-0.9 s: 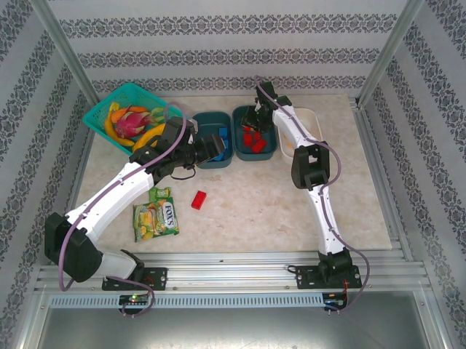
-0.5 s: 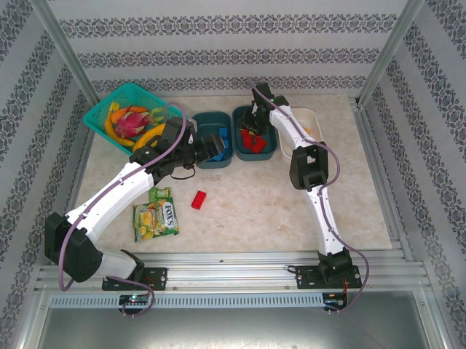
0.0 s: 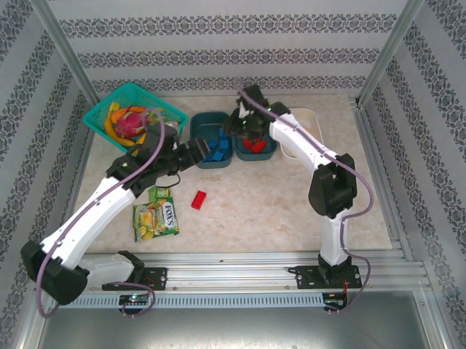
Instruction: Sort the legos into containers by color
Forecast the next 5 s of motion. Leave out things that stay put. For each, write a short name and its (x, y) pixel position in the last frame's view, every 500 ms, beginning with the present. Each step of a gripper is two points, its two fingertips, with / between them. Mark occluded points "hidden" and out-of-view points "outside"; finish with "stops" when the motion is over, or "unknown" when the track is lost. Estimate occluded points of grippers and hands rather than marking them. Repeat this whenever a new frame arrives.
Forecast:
red lego brick: (199, 200) (199, 200) (198, 200) (201, 191) (210, 169) (245, 121) (249, 115) (252, 120) stops
robot's left gripper: (186, 159)/(205, 150) (152, 197)/(172, 187) (149, 201)/(168, 191) (148, 202)/(167, 192) (167, 193)/(186, 183) (212, 154)/(229, 145) (226, 129)/(242, 120) (228, 124)/(244, 115) (211, 122)/(227, 112) (145, 157)/(171, 144) (119, 185)/(147, 180)
robot's right gripper: (227, 132)/(238, 134) (193, 194)/(211, 197) (189, 198)/(205, 201) (195, 200)/(203, 201) (205, 170)/(213, 171) (242, 119)/(247, 124) (247, 111)/(250, 117) (250, 112)/(254, 122) (251, 100)/(259, 114) (292, 129)/(317, 141) (311, 174)/(338, 177)

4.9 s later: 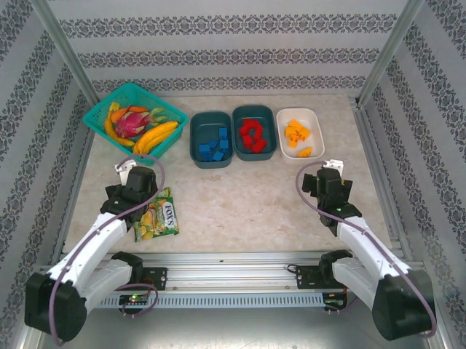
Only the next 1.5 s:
robot's left gripper: (117, 187)/(145, 180) (128, 176)/(153, 173) (133, 173)/(157, 170) (133, 167)/(158, 165)
robot's right gripper: (312, 176)/(339, 181) (309, 163)/(334, 166) (305, 163)/(330, 166) (305, 158)/(330, 160)

